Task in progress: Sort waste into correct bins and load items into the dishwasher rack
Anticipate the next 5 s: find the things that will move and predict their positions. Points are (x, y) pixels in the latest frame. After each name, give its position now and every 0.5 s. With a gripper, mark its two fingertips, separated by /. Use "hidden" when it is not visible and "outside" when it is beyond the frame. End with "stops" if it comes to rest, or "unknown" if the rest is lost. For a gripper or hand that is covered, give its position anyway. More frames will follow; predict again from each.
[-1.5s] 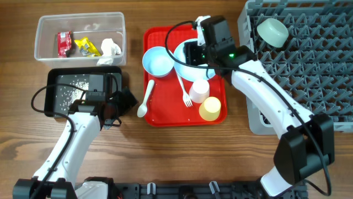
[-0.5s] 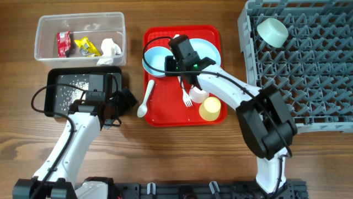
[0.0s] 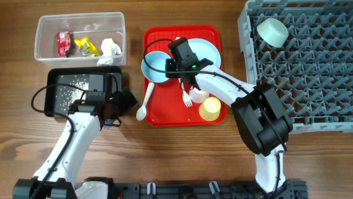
light blue bowl: (157, 66) (230, 48) (303, 30) (305, 42) (307, 54) (308, 57) (306, 55) (306, 53) (304, 54) (297, 59) (305, 57)
robot's right gripper: (172, 66)/(172, 66) (221, 34)/(222, 34) (320, 42)/(320, 42) (326, 52)/(326, 52) (321, 54)/(322, 54) (313, 59)/(313, 59) (312, 49)/(313, 49) (313, 49)/(314, 49) (320, 46)/(320, 46) (302, 53)/(303, 53) (311, 50)/(311, 50)

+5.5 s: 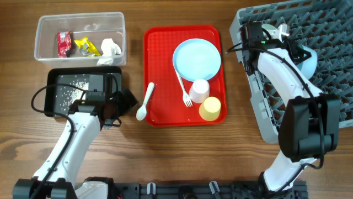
light blue bowl: (304, 62) (299, 64) (290, 65) (280, 66) stops
light blue plate: (197, 60) (197, 60) (197, 60) (197, 60) (197, 60) (197, 60) (197, 64) (197, 67) (196, 68) (192, 69) (195, 63)
pale pink cup: (199, 91) (199, 91) (199, 91) (199, 91) (199, 91) (199, 91) (195, 95) (193, 98) (192, 99) (192, 101) (191, 106)
white plastic fork: (183, 89) (183, 89) (183, 89) (183, 89) (183, 89) (183, 89) (180, 92) (178, 93) (177, 93) (175, 94) (173, 96)
robot's right gripper: (309, 56)/(309, 56) (302, 62)/(306, 60) (256, 68)/(267, 60) (226, 73)/(244, 67) (198, 56)/(213, 56) (206, 69)/(215, 71) (208, 71)/(216, 72) (210, 70)/(221, 73) (212, 78)/(222, 81) (212, 78)/(212, 78) (214, 70)/(214, 70)

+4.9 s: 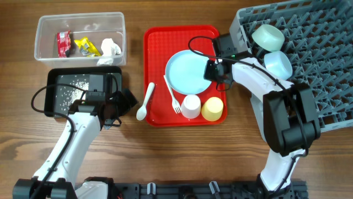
light blue plate: (189, 72) (217, 29) (282, 8) (316, 15) (304, 21) (309, 24) (305, 34) stops
robot's right gripper: (212, 75)/(212, 75) (249, 29)/(249, 29) (326, 10)/(326, 10) (352, 22)/(352, 22) (339, 22)/(339, 22) (341, 24)/(341, 24) (318, 24)/(351, 28) (315, 10)/(352, 18) (220, 68)/(248, 66) (203, 97)/(230, 94) (202, 108)/(225, 106)

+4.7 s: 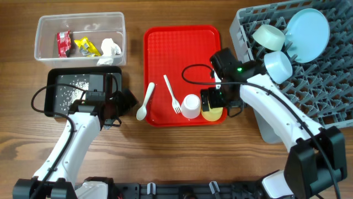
yellow cup: (212, 109) (213, 111) (215, 113) (244, 97) hidden (300, 105) (297, 107) (296, 108) (300, 110) (306, 115) (300, 119)
robot's right gripper: (204, 107)/(230, 104) (203, 108)/(222, 107) (208, 111)/(222, 110) (240, 99)/(258, 99) (297, 93)/(315, 104) (299, 91)/(314, 103) (292, 98)/(306, 110) (292, 99)/(306, 111) (295, 99)/(309, 111) (305, 106)/(318, 120) (304, 103)/(321, 120)

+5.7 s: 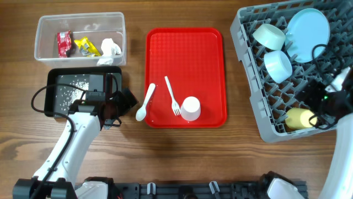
pale pink cup: (190, 108) (190, 108) (190, 108) (190, 108) (190, 108) (190, 108) (189, 110) (213, 100) (236, 91) (280, 91) (320, 95)
robot's right gripper: (297, 92)/(316, 108) (216, 73)/(240, 76) (172, 86)/(198, 84) (176, 97)/(201, 93) (176, 98)/(200, 93) (179, 107)/(203, 101) (180, 114)/(200, 109) (186, 116)/(203, 112) (212, 94)/(232, 93) (285, 84)/(304, 95) (323, 89)/(339, 104)

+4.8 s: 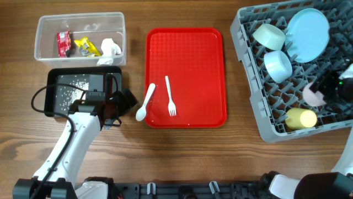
yellow cup: (301, 119) (301, 119) (301, 119) (309, 121) (312, 122) stops
pale pink cup: (314, 95) (328, 96) (327, 101) (331, 102) stops
pale green bowl: (269, 36) (269, 36) (269, 36) (267, 41) (266, 44) (266, 44) hidden hidden hidden (266, 44) (266, 44)
robot's right gripper: (311, 88)/(329, 103) (326, 88)/(341, 105) (324, 95)/(338, 111) (327, 97)/(343, 119) (335, 91)/(352, 117) (334, 81)/(348, 97) (241, 61)/(264, 65) (166, 82)/(185, 81) (162, 95)/(174, 95) (167, 96)/(167, 96) (173, 92)/(174, 92)

